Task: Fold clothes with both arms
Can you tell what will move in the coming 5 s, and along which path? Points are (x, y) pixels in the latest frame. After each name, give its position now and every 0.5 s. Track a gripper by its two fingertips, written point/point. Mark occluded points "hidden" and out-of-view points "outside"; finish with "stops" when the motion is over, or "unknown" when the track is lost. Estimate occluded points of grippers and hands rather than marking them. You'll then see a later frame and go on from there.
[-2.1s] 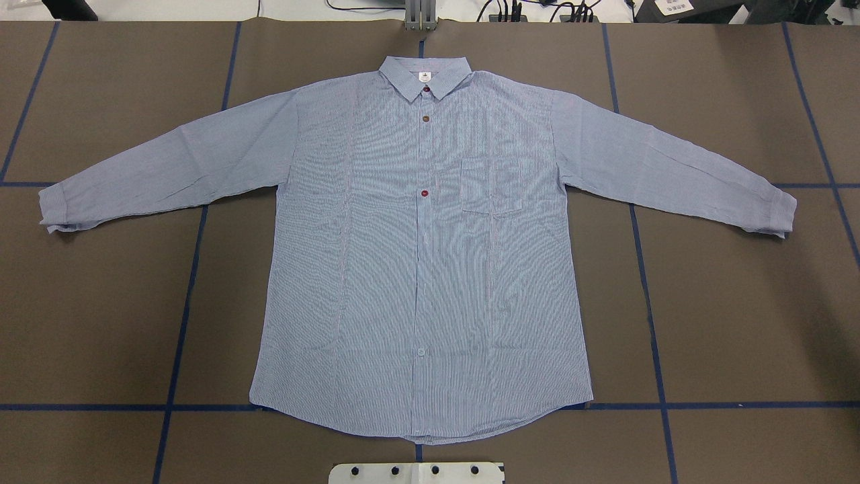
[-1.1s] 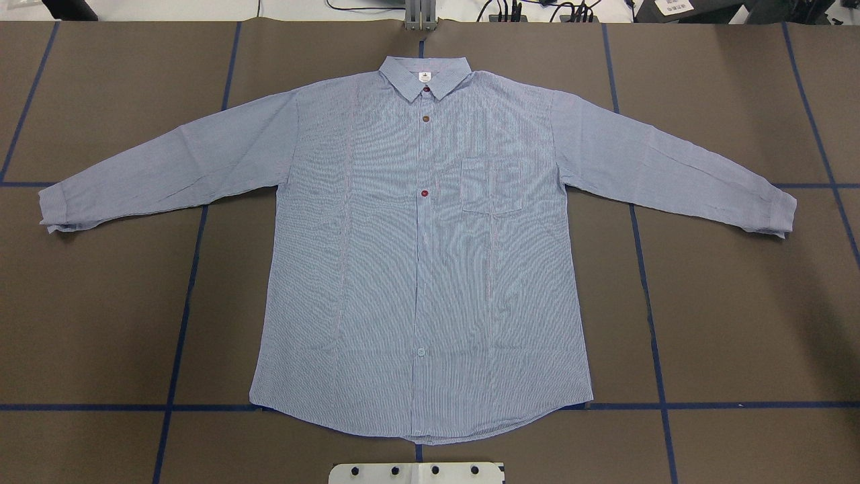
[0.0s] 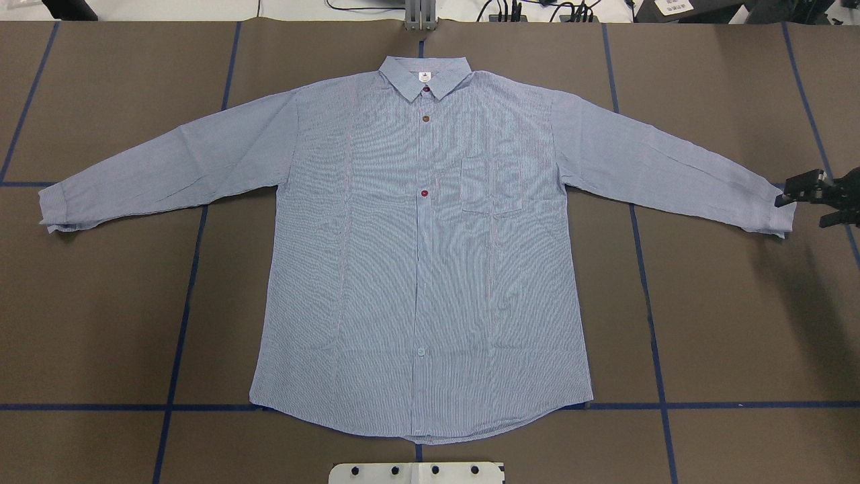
blue striped shirt: (421, 243) (421, 243) (421, 243) (421, 244) (423, 246) (423, 246) (423, 246) (419, 246) (409, 247) (404, 249) (401, 250)
robot's right gripper: (763, 210)/(803, 230) (762, 218)/(796, 238) (765, 221)/(796, 239) (770, 225)/(791, 237) (781, 231)/(781, 231) (790, 223)/(790, 223) (783, 202)/(783, 202) (723, 133)/(724, 133) (607, 81)/(607, 82) (475, 75)/(476, 75) (414, 85)/(414, 85)

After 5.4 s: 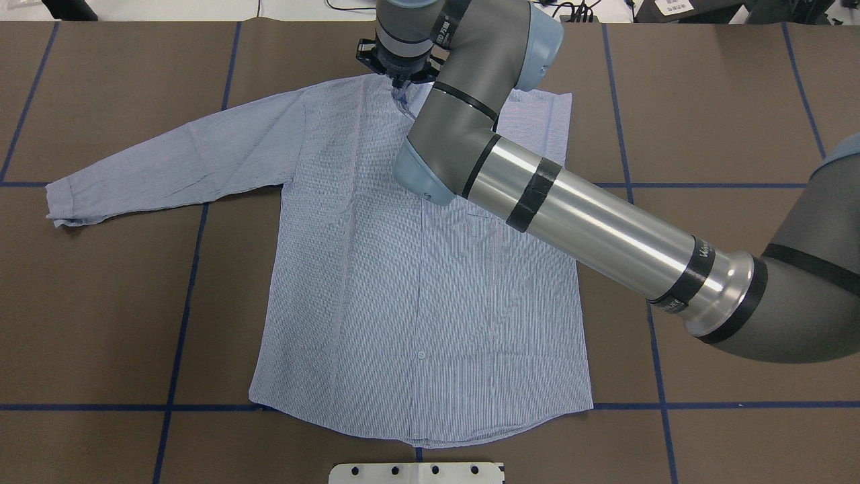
robot's left gripper: outside outside outside outside outside outside/(35, 165) outside/(39, 174) (3, 207)/(43, 191) (19, 229)/(58, 211) (29, 225)/(68, 207) (41, 220)/(72, 206)
robot's right gripper: (398, 83)/(398, 83) (386, 77)/(388, 77) (327, 36)/(375, 59) (372, 40)/(425, 69) (477, 82)/(529, 106) (519, 106)/(571, 127) (536, 117)/(588, 138) (546, 123)/(598, 144) stops

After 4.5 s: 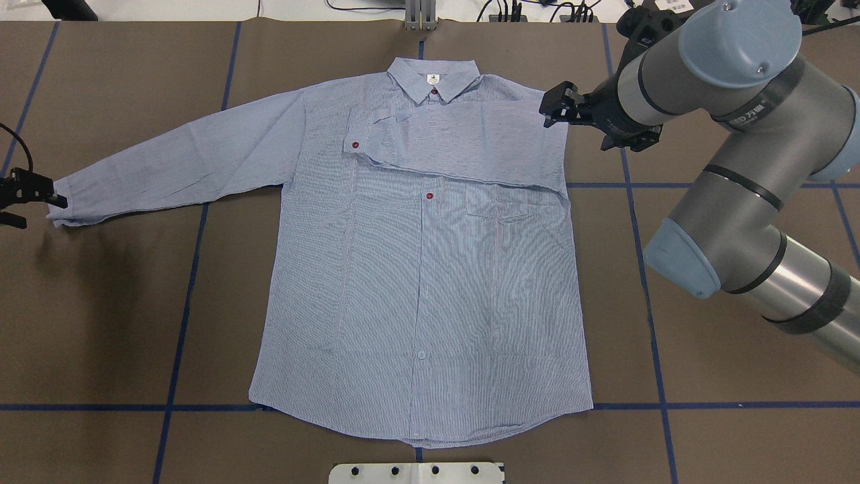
blue striped shirt: (399, 251) (399, 251) (399, 251) (399, 251) (399, 251) (405, 252) (414, 255) (421, 258) stops
robot's left gripper: (30, 225)/(68, 206) (42, 220)/(71, 206) (46, 222)/(70, 210) (57, 221)/(65, 217) (74, 216)/(75, 216) (156, 140)/(156, 140) (265, 61)/(265, 61) (374, 54)/(374, 54) (473, 110)/(473, 109) (489, 124)/(490, 124) (484, 122)/(508, 103)
robot's right gripper: (549, 124)/(601, 144) (552, 128)/(604, 148) (553, 129)/(605, 148) (553, 128)/(605, 148) (554, 131)/(606, 150) (555, 130)/(607, 150) (566, 120)/(617, 141) (621, 93)/(672, 116) (697, 103)/(750, 125) (714, 112)/(766, 133) (707, 113)/(759, 135)

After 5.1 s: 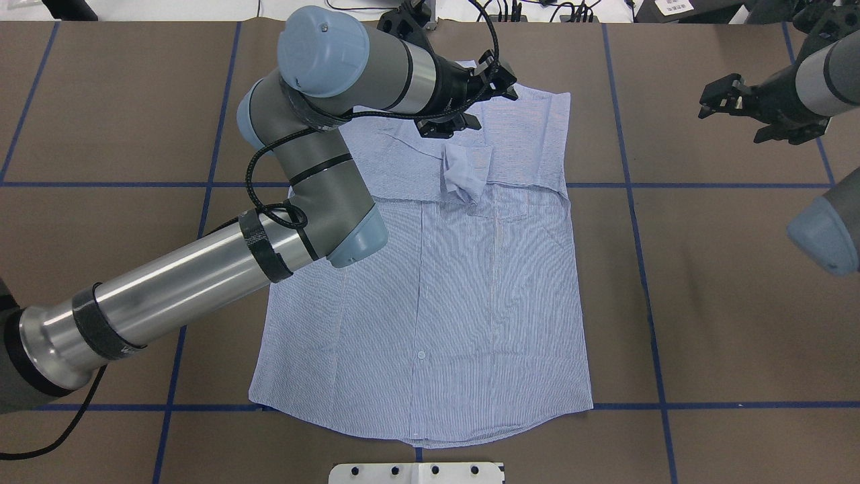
robot's left gripper: (481, 123)/(513, 98) (456, 131)/(501, 94) (376, 129)/(418, 105) (314, 117)/(355, 101) (309, 117)/(350, 101) (309, 116)/(350, 101) (309, 116)/(350, 100) (291, 132)/(331, 116) (268, 220)/(306, 199) (251, 332)/(286, 310) (251, 378)/(283, 357)
robot's right gripper: (700, 116)/(752, 138) (612, 164)/(659, 193) (542, 253)/(587, 284) (532, 349)/(574, 384) (560, 378)/(597, 413) (563, 383)/(598, 417) (567, 387)/(593, 411) (579, 397)/(580, 398) (574, 395)/(575, 396) stops

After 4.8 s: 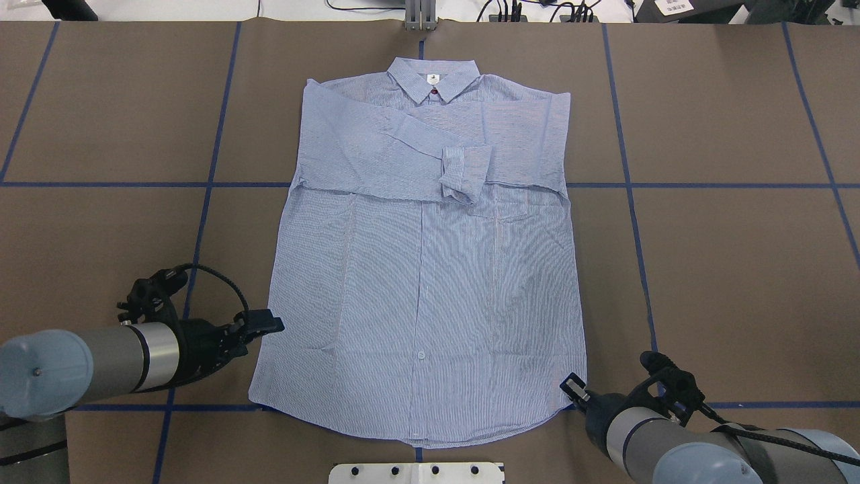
blue striped shirt: (425, 261) (425, 261) (425, 261) (425, 261) (425, 261) (422, 265) (417, 275) (419, 290) (421, 305) (423, 320) (425, 326)
robot's left gripper: (249, 364)/(282, 343) (245, 392)/(277, 372) (246, 401)/(276, 383) (253, 400)/(272, 388) (262, 393)/(263, 393) (242, 396)/(243, 396) (241, 408)/(242, 407) (249, 432)/(250, 432) (247, 466)/(247, 465) outside outside
robot's right gripper: (572, 394)/(573, 394) (571, 395)/(571, 396) (570, 395)/(571, 396) (570, 395)/(571, 396) (571, 395)/(571, 395) (570, 391)/(571, 392) (585, 390)/(585, 390) (609, 399)/(610, 400) (623, 416)/(624, 417) (633, 441)/(634, 442) (649, 457)/(650, 458)

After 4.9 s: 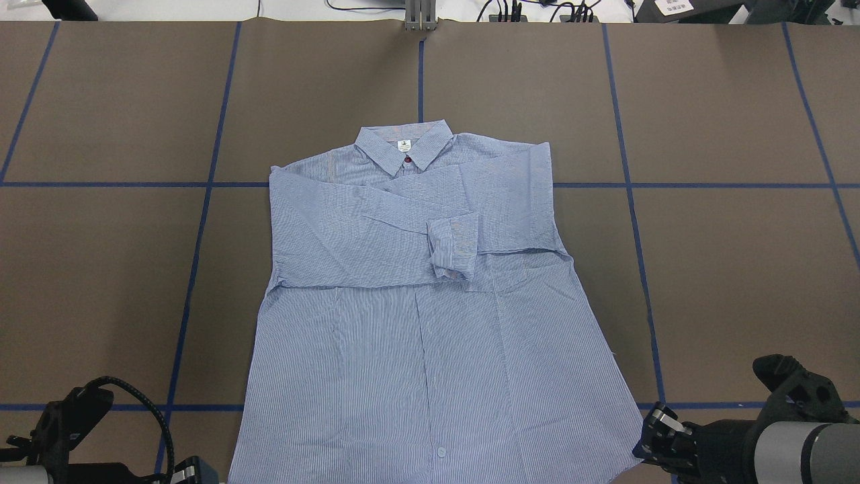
blue striped shirt: (425, 325) (425, 328) (422, 308) (422, 283) (422, 261) (422, 251) (422, 244) (421, 238) (420, 234) stops
robot's left gripper: outside (228, 466)/(229, 465) (218, 441)/(219, 440) (219, 385)/(220, 384) (249, 292)/(249, 291) (258, 243)/(259, 243) (263, 205)/(264, 205) (267, 178)/(268, 177) (274, 168)/(274, 168) (271, 151)/(274, 148) (251, 145)/(273, 127)
robot's right gripper: (648, 458)/(649, 459) (652, 407)/(652, 408) (641, 359)/(641, 360) (628, 310)/(629, 311) (582, 239)/(582, 240) (584, 207)/(585, 207) (582, 178)/(582, 179) (573, 157)/(574, 157) (563, 156)/(563, 157) (548, 147)/(551, 150) (537, 101)/(563, 134)

